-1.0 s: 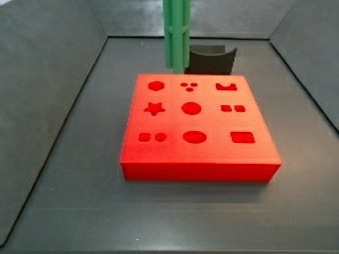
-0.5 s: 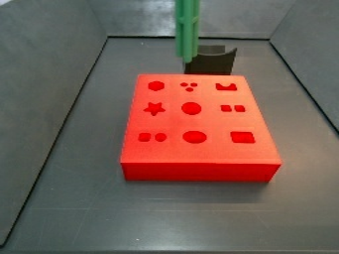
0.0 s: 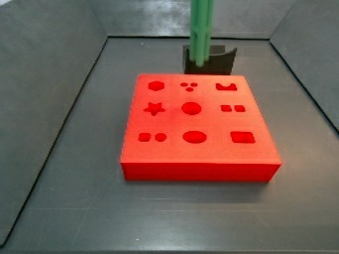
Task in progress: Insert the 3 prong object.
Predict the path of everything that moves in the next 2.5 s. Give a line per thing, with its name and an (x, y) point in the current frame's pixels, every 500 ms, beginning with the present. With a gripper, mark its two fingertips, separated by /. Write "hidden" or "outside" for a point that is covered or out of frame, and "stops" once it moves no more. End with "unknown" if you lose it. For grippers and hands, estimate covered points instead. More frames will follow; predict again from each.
green three-prong peg: (201, 22) (200, 27) (204, 36) (201, 42) (198, 48) (194, 54)
robot gripper: outside outside (197, 5)/(218, 5) (192, 18)/(215, 19) (188, 32)/(213, 33) (183, 45)/(210, 46)

